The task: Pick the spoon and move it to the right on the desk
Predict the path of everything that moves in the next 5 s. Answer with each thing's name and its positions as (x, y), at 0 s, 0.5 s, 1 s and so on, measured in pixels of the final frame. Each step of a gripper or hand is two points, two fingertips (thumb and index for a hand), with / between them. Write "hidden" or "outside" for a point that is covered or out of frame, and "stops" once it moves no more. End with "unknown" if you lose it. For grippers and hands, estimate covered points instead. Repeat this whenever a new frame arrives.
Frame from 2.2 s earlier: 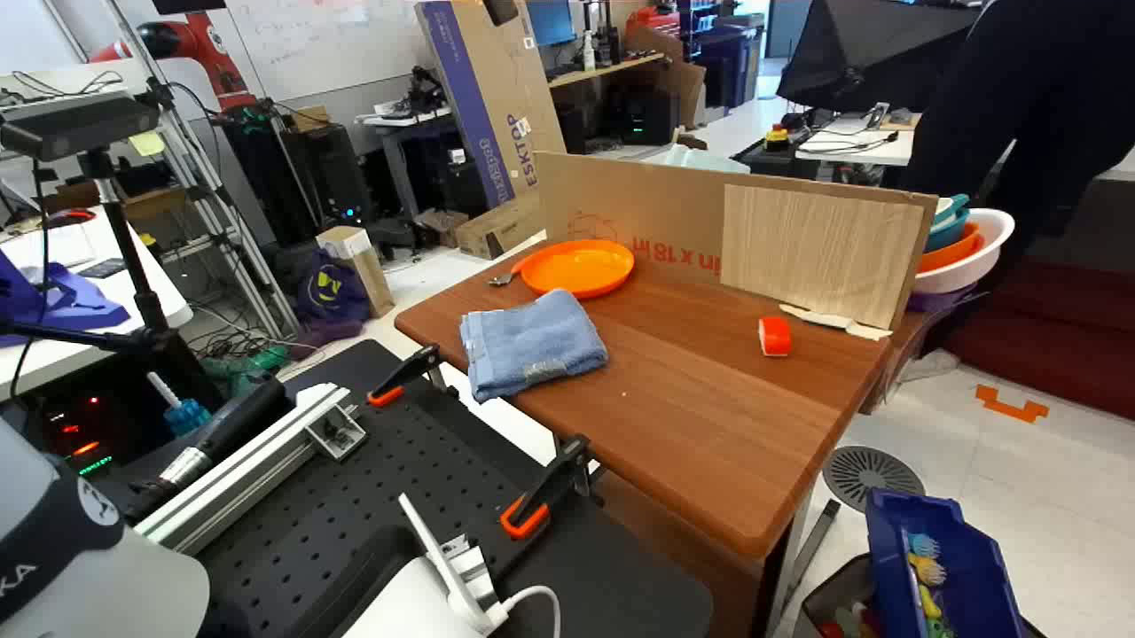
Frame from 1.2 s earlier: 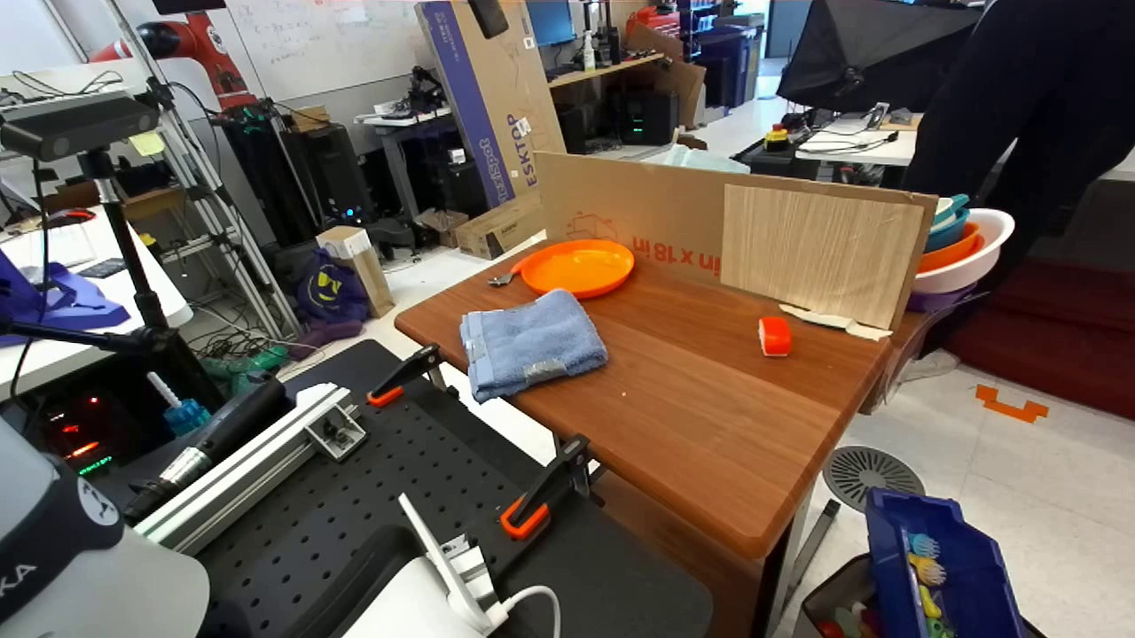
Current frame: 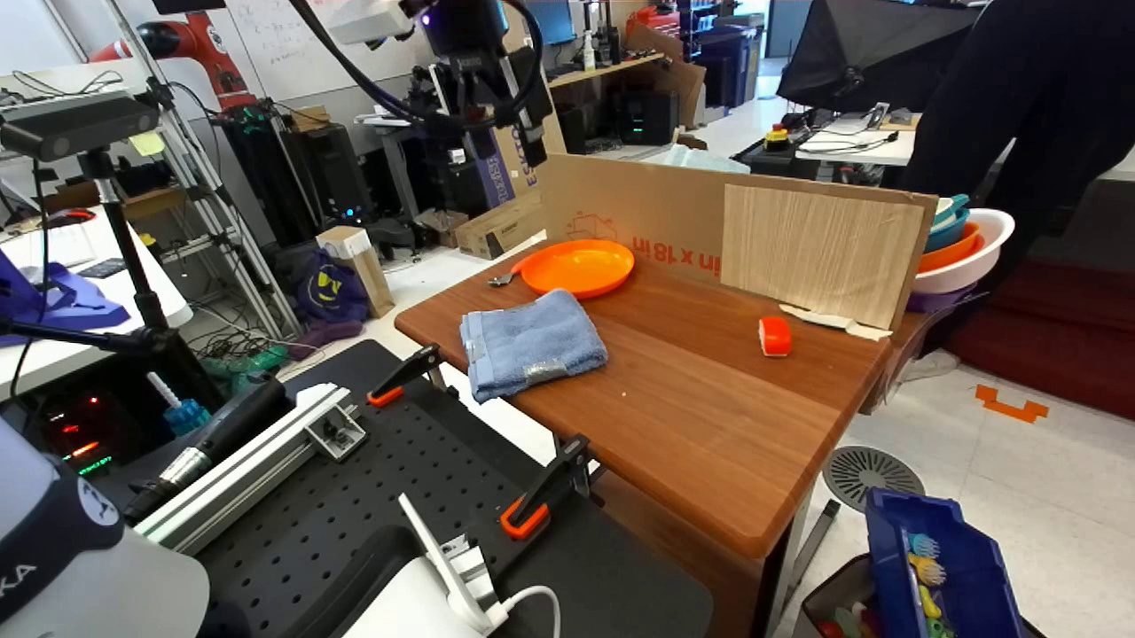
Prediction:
gripper: (538, 162)/(491, 157) (516, 207)/(476, 197) (500, 236)/(465, 224) (500, 251)/(468, 238) (504, 265)/(475, 251) (512, 271)/(484, 258) (512, 271)/(483, 259) (519, 267)/(490, 255) (520, 270)/(492, 258) (518, 275)/(497, 266) (514, 273)/(507, 271)

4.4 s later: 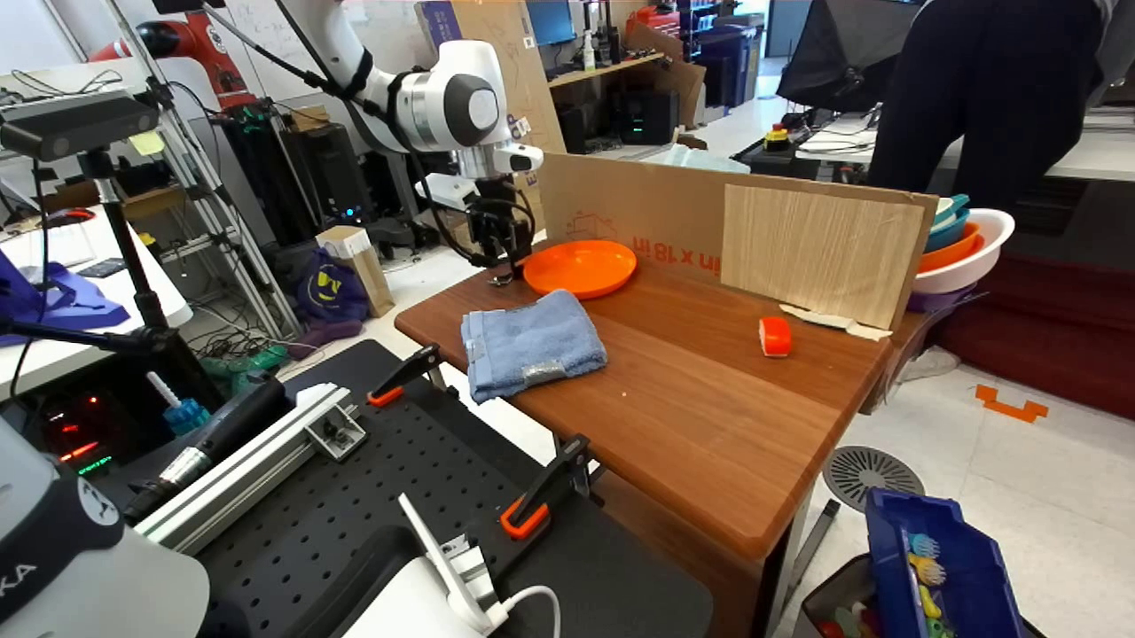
spoon with orange-red handle: (523, 268) (519, 265) (516, 263) (513, 256) (513, 233) (515, 209) (558, 185) (596, 187) (631, 212) (666, 244) (675, 289)
human hand: outside outside outside outside outside (1003, 135)/(997, 143) (1114, 165)/(1115, 174) outside outside outside outside
gripper: (519, 276)/(495, 266) (514, 273)/(506, 270) (511, 272)/(508, 271) (511, 272)/(507, 271) (504, 256)/(501, 255) (512, 221)/(509, 220) (549, 196)/(546, 194) (587, 202)/(584, 199) (620, 230)/(618, 226) (654, 272)/(653, 267) (654, 314)/(652, 309)

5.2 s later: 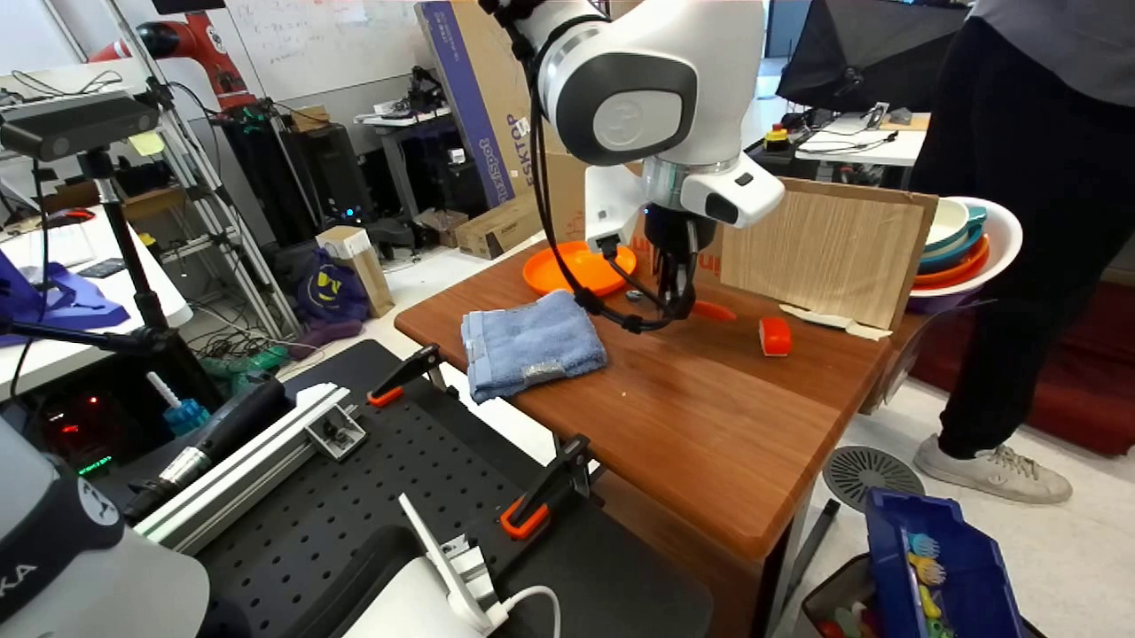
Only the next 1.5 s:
spoon with orange-red handle: (683, 305) (693, 318) stops
gripper: (666, 321)/(665, 316) (678, 333)/(677, 328) (684, 341)/(680, 312) (686, 344)/(680, 299)

